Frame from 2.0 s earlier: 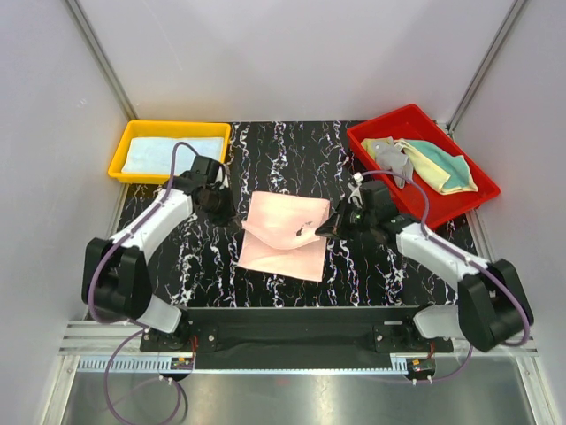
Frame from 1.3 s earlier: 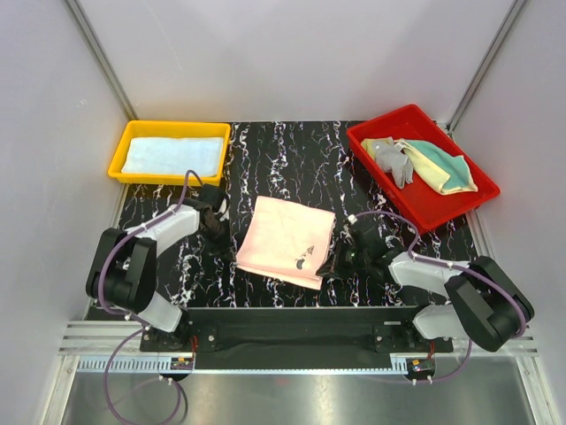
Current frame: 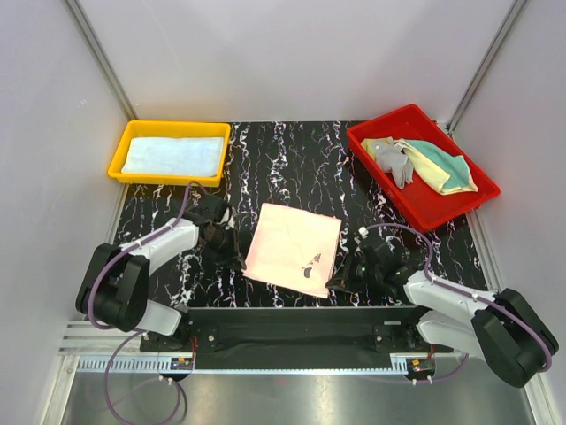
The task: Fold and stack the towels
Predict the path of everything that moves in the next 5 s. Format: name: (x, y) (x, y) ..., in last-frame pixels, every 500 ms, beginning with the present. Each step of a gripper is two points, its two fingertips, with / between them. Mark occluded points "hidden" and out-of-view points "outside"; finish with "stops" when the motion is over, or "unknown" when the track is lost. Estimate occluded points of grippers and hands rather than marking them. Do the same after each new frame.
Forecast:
pink towel: (292, 250) (292, 250) (291, 249) (286, 243) (280, 238) (281, 239) (287, 241) stops
robot's left gripper: (241, 269)/(245, 267) (242, 251)/(251, 248) (244, 263)/(252, 260) (235, 252)/(243, 249) (249, 202)/(257, 198) (255, 205)/(263, 202) (256, 190)/(266, 187) (251, 195)/(260, 196) (265, 201)/(270, 202) (260, 200)/(269, 201) (256, 187)/(265, 190)
robot's right gripper: (326, 285)/(328, 286) (332, 278)/(342, 283) (327, 279)/(327, 279) (319, 265)/(319, 265) (322, 263)/(328, 263) (315, 271)/(318, 272) (318, 264)/(325, 265) (330, 204)/(334, 204) (322, 207)/(324, 207) (326, 208)/(331, 208) (332, 203)/(340, 202)

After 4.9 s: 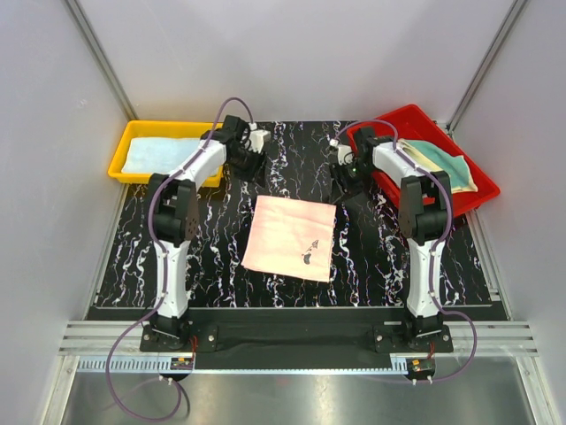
pink towel: (290, 238) (290, 238) (290, 238) (290, 238) (293, 225) (293, 221) (292, 231) (292, 234) stops
robot's left gripper: (256, 184)/(265, 187) (258, 194)/(264, 196) (260, 196)/(261, 196) (260, 196)/(260, 196) (257, 187)/(257, 187) (254, 192)/(254, 192) (254, 216)/(254, 216) (253, 231)/(253, 231) (251, 237)/(256, 239) (256, 235)/(264, 237) (245, 241)/(259, 240)
robot's right gripper: (331, 203)/(339, 201) (332, 206)/(339, 203) (330, 206)/(335, 204) (330, 206)/(331, 205) (332, 190)/(332, 190) (335, 198)/(335, 198) (333, 217)/(333, 217) (333, 233)/(333, 233) (331, 245)/(335, 243) (322, 233)/(328, 232) (329, 240)/(336, 240)

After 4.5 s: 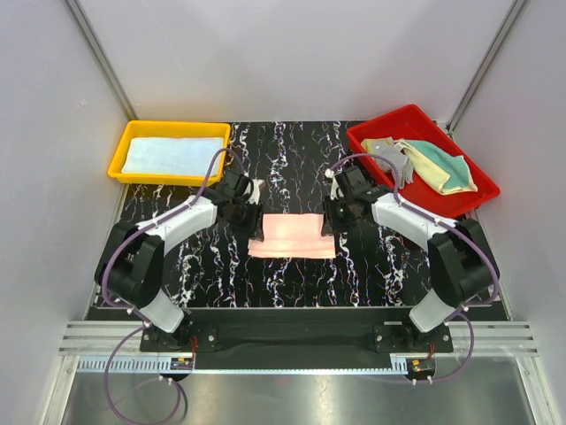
robot's left gripper: (255, 238)/(263, 239) (244, 241)/(258, 240) (247, 245)/(257, 243) (252, 245)/(256, 244) (252, 242)/(252, 242) (253, 257)/(253, 257) (244, 235)/(253, 234) (257, 224)/(265, 222) (254, 209)/(266, 208) (252, 252)/(262, 250) (251, 239)/(265, 237)
robot's right gripper: (322, 233)/(328, 233) (329, 240)/(337, 241) (328, 244)/(335, 245) (328, 247)/(328, 247) (330, 242)/(330, 242) (336, 258)/(336, 258) (336, 253)/(341, 254) (327, 236)/(330, 237) (327, 231)/(332, 232) (330, 261)/(334, 261) (328, 253)/(332, 254)

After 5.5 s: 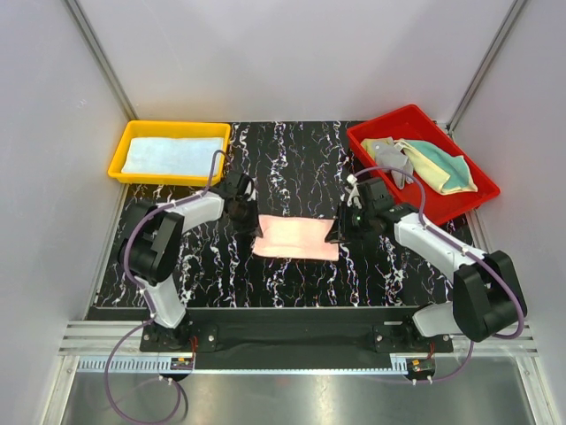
pink towel: (296, 237) (287, 217) (240, 166) (210, 153) (186, 155) stops
grey and yellow towel: (389, 158) (389, 158) (389, 158) (389, 158) (389, 158) (389, 158) (389, 158) (389, 155) (377, 133) (308, 204) (286, 264)
robot's left gripper: (261, 235)/(262, 235) (259, 200)/(259, 200) (215, 151)/(215, 151) (180, 144)/(180, 144) (156, 151)/(156, 151) (142, 147)/(166, 141) (195, 147)/(224, 146) (221, 177)/(248, 173) (214, 175)/(235, 165) (213, 197)/(236, 191) (228, 240)/(247, 235)
robot's right gripper: (325, 240)/(330, 240) (322, 225)/(327, 226) (316, 216)/(321, 217) (310, 212)/(316, 212) (308, 204)/(313, 204) (306, 204)/(314, 204) (358, 141)/(384, 152) (390, 160)/(399, 164) (373, 116)/(374, 116) (333, 245)/(344, 247) (318, 223)/(326, 224)

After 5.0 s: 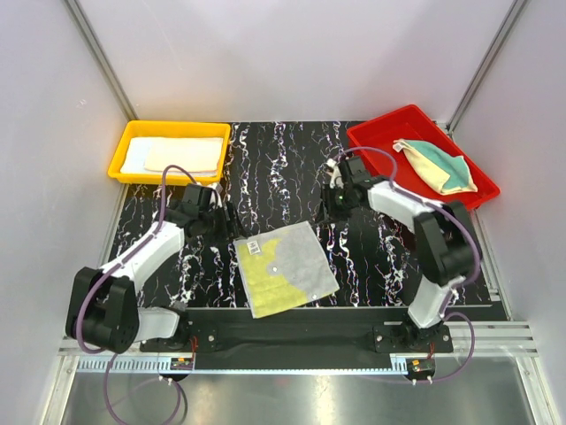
grey and yellow towel: (285, 268) (285, 268) (289, 232) (302, 226) (315, 221) (317, 227) (317, 228) (318, 230) (321, 234) (321, 234) (318, 229)
robot's left gripper: (229, 241)/(247, 236) (237, 248)/(250, 243) (249, 211)/(252, 210) (247, 204)/(259, 202) (249, 214)/(263, 210) (248, 233)/(260, 228) (244, 226)/(257, 220) (251, 230)/(261, 225) (273, 224)/(283, 220) (279, 226)/(283, 225) (270, 228)/(270, 228)
robot's right gripper: (316, 222)/(323, 223) (305, 220)/(308, 220) (315, 178)/(315, 178) (325, 191)/(325, 191) (336, 259)/(338, 259) (313, 186)/(323, 187) (282, 169)/(291, 167) (290, 180)/(290, 180) (296, 182)/(296, 182) (296, 183)/(296, 183) (298, 177)/(298, 177)

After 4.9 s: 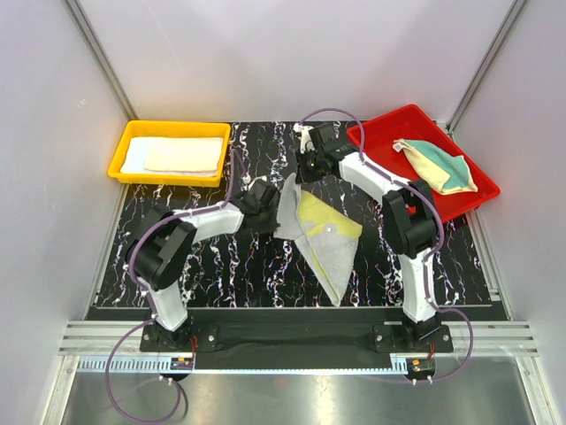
grey and yellow towel: (320, 234) (303, 196) (306, 205) (298, 222) (276, 205) (274, 200) (269, 213) (267, 222) (269, 230) (272, 229) (291, 221)
robot's left gripper: (275, 228)/(275, 228) (241, 161)/(241, 161) (228, 182)/(228, 182) (246, 150)/(246, 150) (247, 129)/(247, 129) (244, 148)/(244, 148) (235, 187)/(235, 187) (231, 209)/(231, 209) (222, 217)/(230, 219) (238, 237)/(246, 236) (231, 231)/(241, 229)
robot's right gripper: (297, 181)/(297, 181) (325, 131)/(325, 131) (346, 188)/(346, 188) (329, 147)/(329, 147) (317, 146)/(317, 146) (313, 156)/(313, 156) (298, 210)/(298, 210) (299, 228)/(300, 228) (302, 256)/(309, 252) (305, 237)/(310, 237) (325, 213)/(330, 213)

